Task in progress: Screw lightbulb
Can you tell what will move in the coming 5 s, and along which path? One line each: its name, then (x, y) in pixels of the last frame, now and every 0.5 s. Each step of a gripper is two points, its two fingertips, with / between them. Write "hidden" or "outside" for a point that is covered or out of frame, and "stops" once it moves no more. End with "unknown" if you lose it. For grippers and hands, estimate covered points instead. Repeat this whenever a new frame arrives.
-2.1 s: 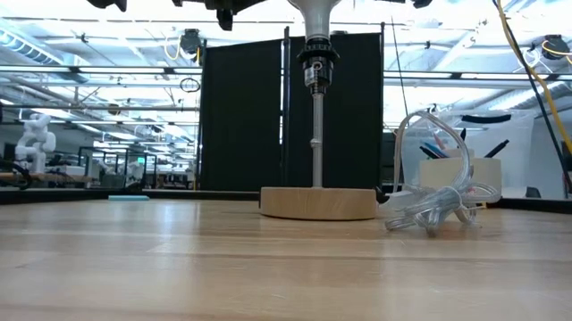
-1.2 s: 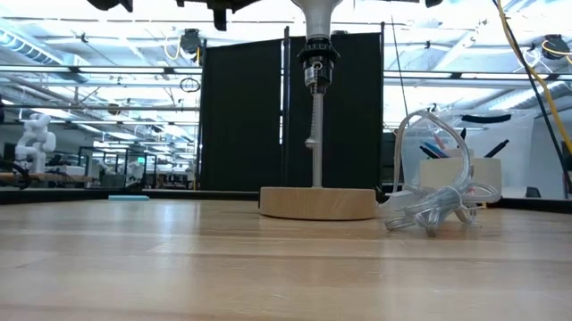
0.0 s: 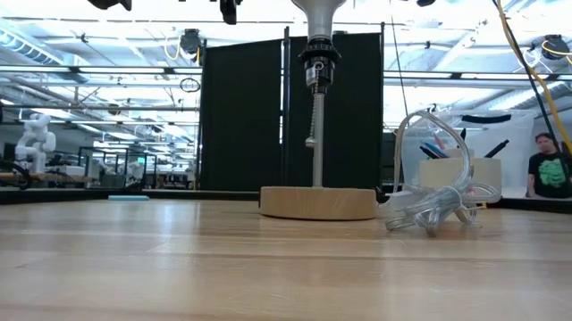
left gripper: outside (287, 4)/(283, 11) outside outside outside outside (289, 21)/(285, 25) outside outside outside (285, 5)/(282, 12)
right gripper: outside outside outside (341, 0)/(343, 3) outside outside outside (353, 0)/(352, 3) outside outside outside

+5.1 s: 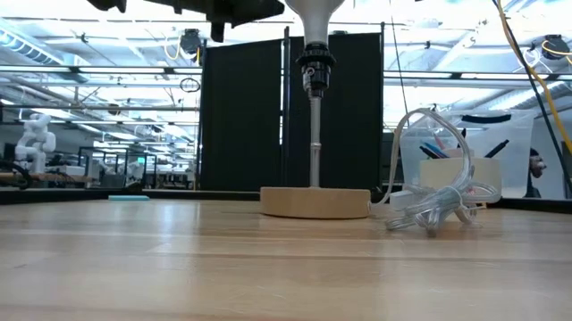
bundled clear power cord: (438, 188) (438, 188) (438, 188) (439, 187) (425, 187) (399, 191) stops
left gripper: (285, 5)/(282, 12) outside outside outside (278, 0)/(273, 1) outside outside outside outside (285, 6)/(281, 13) outside

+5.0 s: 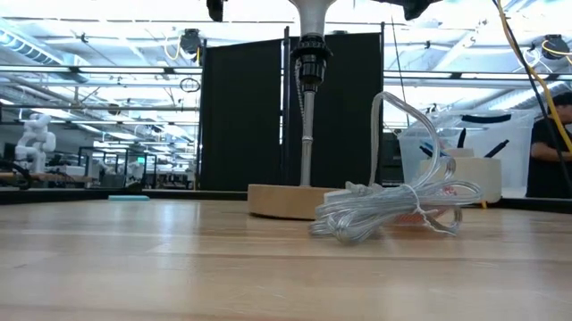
white lightbulb: (312, 5) (306, 4) (306, 4) (306, 4) (305, 4) (303, 4) stops
left gripper: outside outside (265, 47)/(259, 53) (264, 57)/(258, 63) (265, 61)/(259, 66) (265, 56)/(260, 62) (265, 51)/(260, 58) (275, 84)/(267, 91) (295, 109)/(287, 117) (315, 113)/(320, 125) (313, 117)/(329, 131)
right gripper: outside (349, 0)/(350, 2) (320, 23)/(324, 33) (314, 7)/(325, 28) (297, 14)/(315, 34) (290, 8)/(307, 28) (283, 2)/(298, 22) stops

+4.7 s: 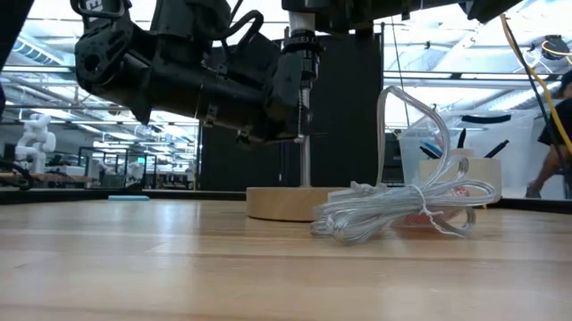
lamp with wooden base: (306, 140) (307, 139) (313, 137) (315, 135) (316, 133) (316, 131) (316, 132) (316, 132) (317, 133) (317, 135) (314, 138)
white lightbulb: (301, 4) (300, 3) (313, 2) (321, 1) (320, 0) hidden hidden hidden hidden (318, 0) (316, 1)
bundled clear power cord: (401, 192) (403, 192) (421, 190) (425, 189) (427, 186) (426, 184) (425, 184) (425, 184) (425, 184) stops
left gripper: (315, 118)/(329, 132) (312, 116)/(330, 130) (318, 110)/(338, 128) (321, 105)/(343, 125) (323, 102)/(348, 120) (324, 100)/(351, 116) (324, 101)/(351, 118) (324, 102)/(350, 119) (323, 104)/(350, 121) (321, 107)/(346, 124) (318, 111)/(341, 129)
right gripper: (282, 4)/(297, 22) (281, 1)/(297, 21) (295, 0)/(308, 13) (306, 0)/(309, 5) (307, 0)/(302, 3) outside outside outside outside outside (370, 0)/(375, 11)

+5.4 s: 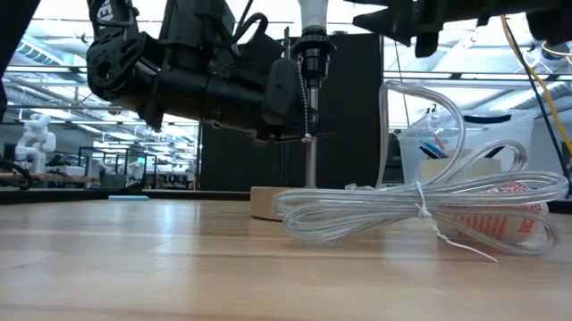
lamp with wooden base: (312, 140) (310, 142) (310, 142) (311, 141) (316, 138) (320, 134) stops
white lightbulb: (314, 3) (310, 4) (310, 4) (309, 4) (308, 2) (303, 1) (301, 0) hidden hidden (321, 0) (324, 0)
left gripper: (317, 115)/(337, 132) (316, 119)/(334, 135) (316, 119)/(334, 135) (316, 117)/(334, 133) (318, 112)/(338, 129) (321, 105)/(342, 123) (323, 102)/(346, 120) (325, 101)/(351, 118) stops
right gripper: (344, 0)/(352, 21) (297, 1)/(322, 21) (288, 9)/(307, 29) (288, 12)/(305, 29) (291, 4)/(299, 19) (297, 0)/(289, 9) (307, 0)/(288, 3) (321, 0)/(301, 2) (325, 0)/(301, 3) (321, 0)/(293, 6) outside

